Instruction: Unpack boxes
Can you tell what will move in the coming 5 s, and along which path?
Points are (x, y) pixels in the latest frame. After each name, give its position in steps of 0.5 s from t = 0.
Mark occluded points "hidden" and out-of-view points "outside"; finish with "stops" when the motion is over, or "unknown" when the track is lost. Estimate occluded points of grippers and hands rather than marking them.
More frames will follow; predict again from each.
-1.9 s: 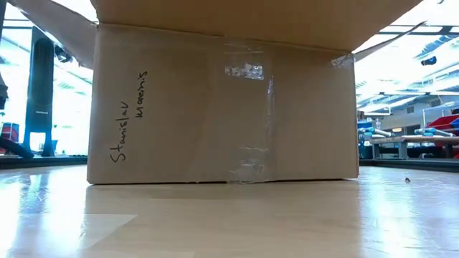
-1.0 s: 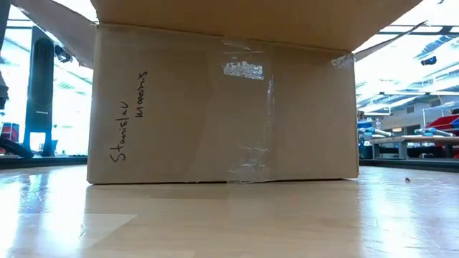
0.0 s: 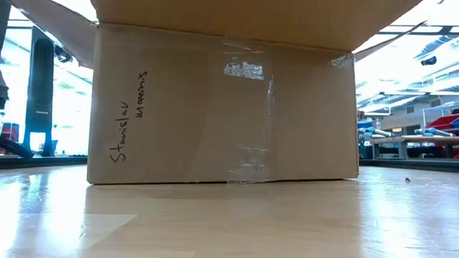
open cardboard box: (224, 92) (224, 92) (224, 92) (224, 92) (224, 92) (224, 92) (224, 92) (213, 92) (190, 91) (198, 91) (205, 91)

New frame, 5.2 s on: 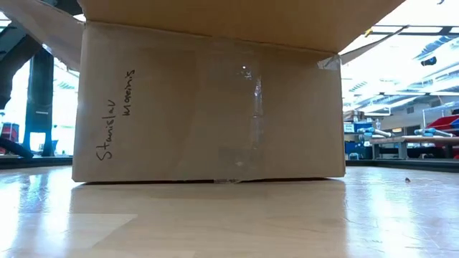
open cardboard box: (208, 90) (212, 91) (216, 91) (217, 91) (218, 91) (218, 91) (218, 91) (220, 90) (223, 90) (227, 89) (236, 89)

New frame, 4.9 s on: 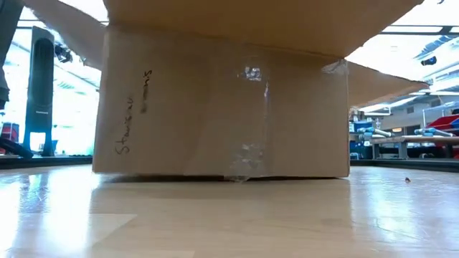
open cardboard box: (229, 89) (247, 90) (247, 90) (247, 90) (247, 90) (247, 90) (247, 90) (247, 90) (247, 90) (246, 90) (242, 90)

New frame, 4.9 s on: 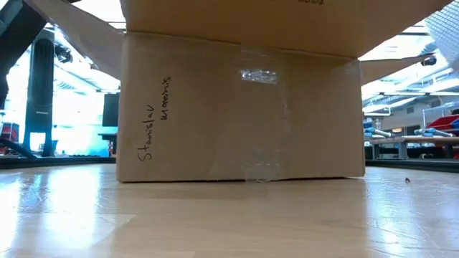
open cardboard box: (244, 90) (232, 90) (226, 90) stops
white mesh zipper pouch: (445, 30) hidden (435, 61) hidden (425, 125) (417, 135) (402, 127) (392, 124) (407, 125) (440, 68) (449, 31)

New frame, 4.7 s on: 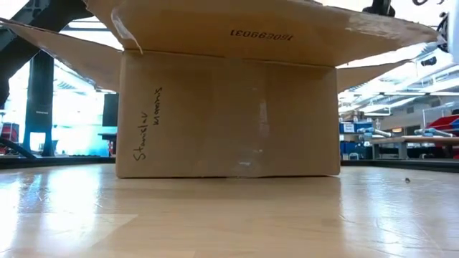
open cardboard box: (227, 92) (227, 92) (227, 92) (226, 92) (225, 92) (222, 92) (217, 91) (209, 91) (206, 91) (209, 92) (209, 92)
white mesh zipper pouch: (455, 30) (446, 31) (437, 32) (433, 36) (432, 42) (432, 42) (431, 45) (421, 53) (416, 54) (420, 51) (425, 52)

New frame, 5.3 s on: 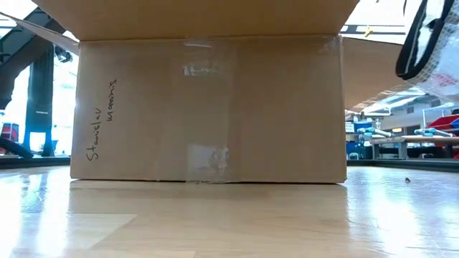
open cardboard box: (209, 92) (209, 92) (209, 92) (209, 92) (204, 92) (199, 92) (201, 92) (203, 92) stops
white mesh zipper pouch: (436, 50) (439, 53) (442, 56) (445, 59) (443, 57) (442, 60) (433, 50) (425, 40) (416, 30) (408, 27) (404, 28)

